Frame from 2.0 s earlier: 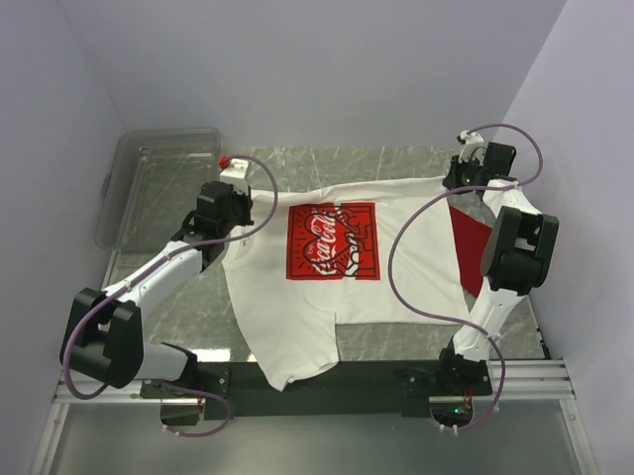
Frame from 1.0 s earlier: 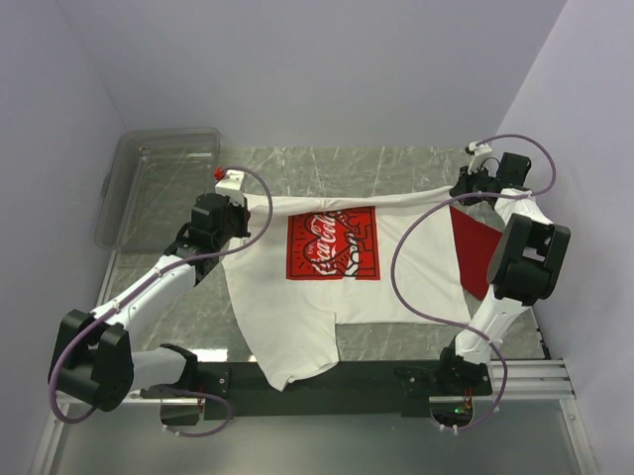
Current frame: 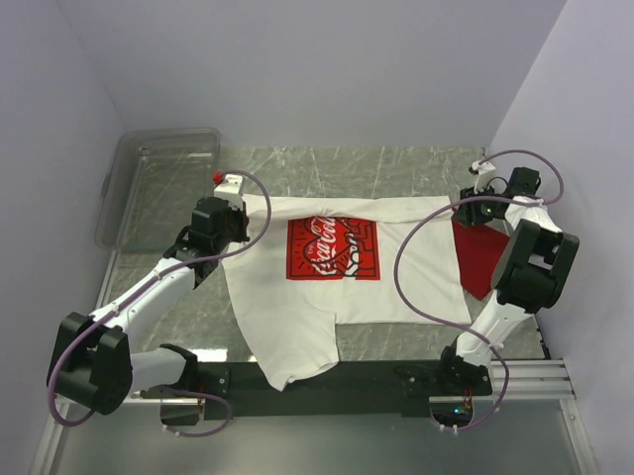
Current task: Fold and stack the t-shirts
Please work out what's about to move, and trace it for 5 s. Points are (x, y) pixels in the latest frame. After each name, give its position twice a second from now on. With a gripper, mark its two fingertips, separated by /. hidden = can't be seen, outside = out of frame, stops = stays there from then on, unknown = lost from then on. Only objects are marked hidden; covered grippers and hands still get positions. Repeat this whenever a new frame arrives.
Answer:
robot's left gripper: (247, 219)/(247, 219) (248, 223)/(248, 223) (231, 225)/(257, 228) (248, 235)/(267, 234) (261, 219)/(278, 218) (276, 231)/(290, 231) (286, 231)/(286, 231) (288, 255)/(300, 258) (247, 225)/(267, 223) (281, 242)/(295, 239) (298, 238)/(298, 238)
robot's right gripper: (453, 217)/(464, 213) (448, 216)/(459, 212) (434, 216)/(445, 211) (386, 205)/(393, 199) (398, 207)/(406, 206) (398, 212)/(406, 211) (402, 211)/(410, 211) (405, 210)/(412, 210) (404, 211)/(412, 210) (399, 214)/(406, 213) (399, 214)/(406, 213)

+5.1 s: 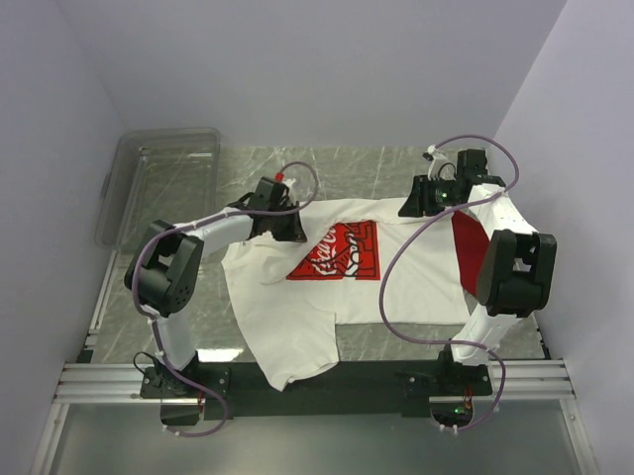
robot's left gripper: (306, 240)/(306, 240) (300, 258)/(326, 268) (252, 229)/(268, 222) (240, 227)/(258, 216) (242, 224)/(251, 219) (241, 223)/(249, 220) (244, 222)/(245, 221) (238, 207)/(238, 207) (238, 205)/(238, 205) (237, 202)/(238, 202) (230, 196)/(247, 190)
robot's right gripper: (399, 214)/(406, 213) (401, 213)/(408, 212) (401, 213)/(408, 212) (401, 213)/(408, 212) (403, 213)/(410, 212) (404, 212)/(411, 212) (405, 212)/(413, 211) (406, 212)/(413, 211) (407, 212)/(414, 212) (408, 212)/(416, 212) (436, 212)/(445, 211)

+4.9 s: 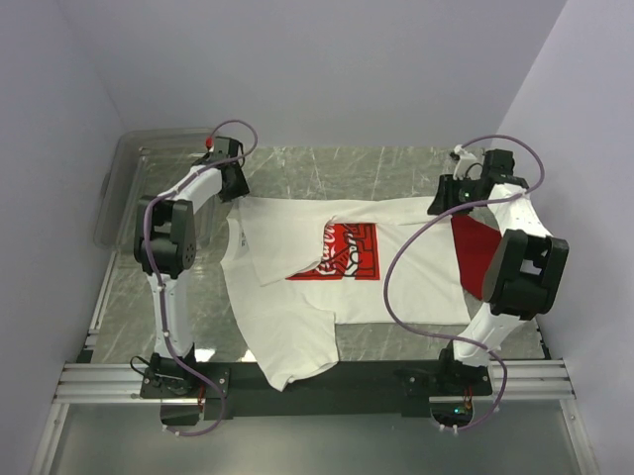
robot's left gripper: (231, 200)/(243, 196) (232, 194)/(254, 186) (296, 244)/(314, 246) (311, 253)/(328, 257) (315, 258)/(315, 258) (316, 258)/(316, 258) (315, 258)/(315, 258) (312, 261)/(312, 261) (309, 259)/(309, 259) (305, 259)/(308, 260) (252, 216)/(270, 214)
robot's right gripper: (428, 212)/(437, 211) (443, 212)/(454, 214) (444, 213)/(454, 216) (443, 212)/(452, 215) (442, 212)/(452, 215) (444, 211)/(452, 213) (444, 217)/(449, 219) (449, 217)/(449, 217) (452, 215)/(452, 215) stops

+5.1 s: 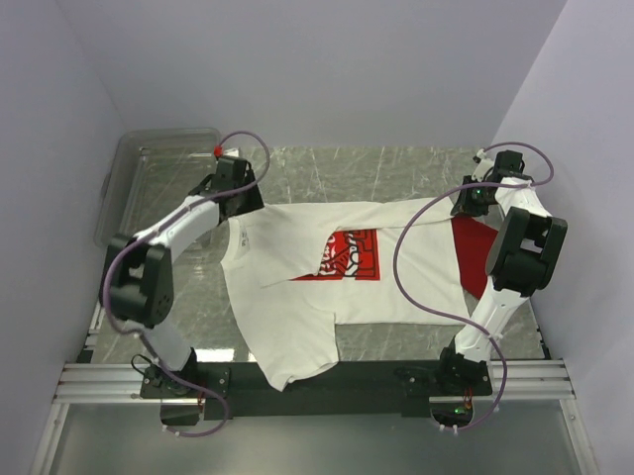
white Coca-Cola t-shirt: (335, 275) (335, 275) (334, 275) (333, 274) (333, 274) (333, 274) (333, 274) (333, 274) (334, 269) (337, 264) (339, 261)
robot's left gripper: (245, 208)/(261, 204) (239, 203)/(250, 199) (242, 207)/(242, 207) (235, 205)/(235, 205) (241, 194)/(250, 190) (205, 188)/(237, 185) (190, 227)/(222, 224) (189, 251)/(218, 246) (219, 249)/(244, 259) (268, 255)/(286, 274) (311, 304)/(324, 333)
robot's right gripper: (452, 213)/(454, 214) (451, 213)/(452, 213) (450, 213)/(452, 213) (451, 212)/(453, 213) (451, 200)/(460, 200) (402, 270)/(404, 250) (343, 359)/(328, 341) (326, 369)/(319, 359) (319, 324)/(319, 324) (327, 294)/(327, 294) (327, 281)/(327, 281)

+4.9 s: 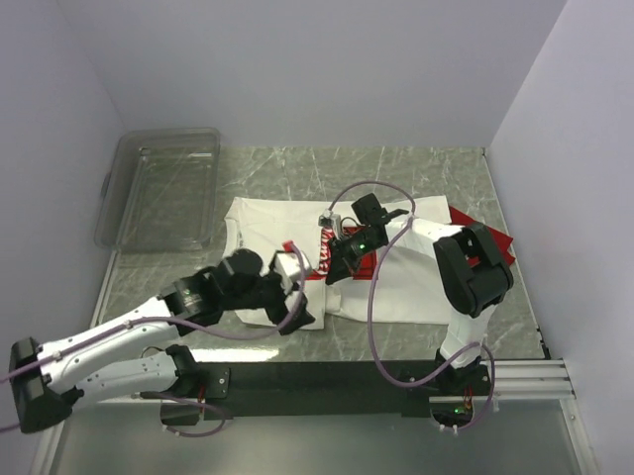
white Coca-Cola t-shirt: (339, 261) (339, 261) (339, 261) (340, 261) (343, 259) (345, 258) (345, 257) (345, 257) (344, 257) (342, 252) (338, 245)
robot's left gripper: (300, 289)/(314, 318) (308, 311)/(324, 334) (312, 313)/(324, 327) (320, 317)/(320, 317) (306, 292)/(306, 292) (286, 268)/(286, 268) (276, 266)/(276, 266) (273, 267)/(273, 267) (269, 264)/(269, 264) (260, 247)/(260, 247) (258, 213)/(258, 213)
robot's right gripper: (326, 282)/(326, 282) (326, 282)/(326, 282) (326, 282)/(327, 282) (327, 283)/(328, 281) (342, 266)/(348, 255) (416, 291)/(423, 269) (438, 322)/(440, 303) (446, 331)/(448, 316) (446, 316)/(446, 316) (438, 290)/(438, 290) (435, 257)/(435, 257)

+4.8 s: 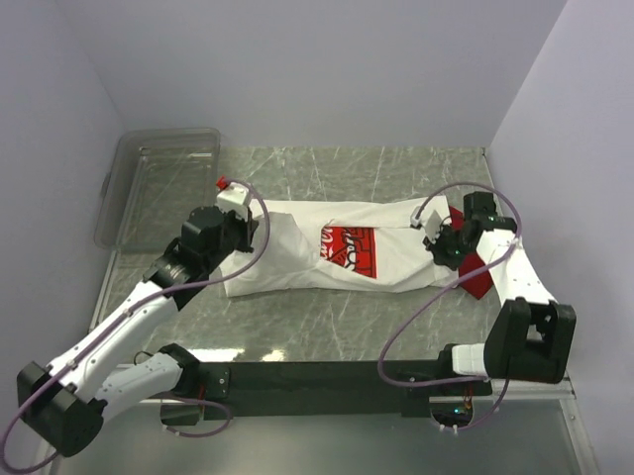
robot's left gripper: (257, 222)/(257, 222) (266, 205)/(266, 205) (268, 197)/(268, 197) (278, 195)/(278, 195) (285, 192)/(285, 192) (283, 186)/(283, 186) (257, 176)/(280, 188) (235, 245)/(259, 243) (225, 261)/(246, 254) (223, 265)/(238, 260) (220, 270)/(237, 263)

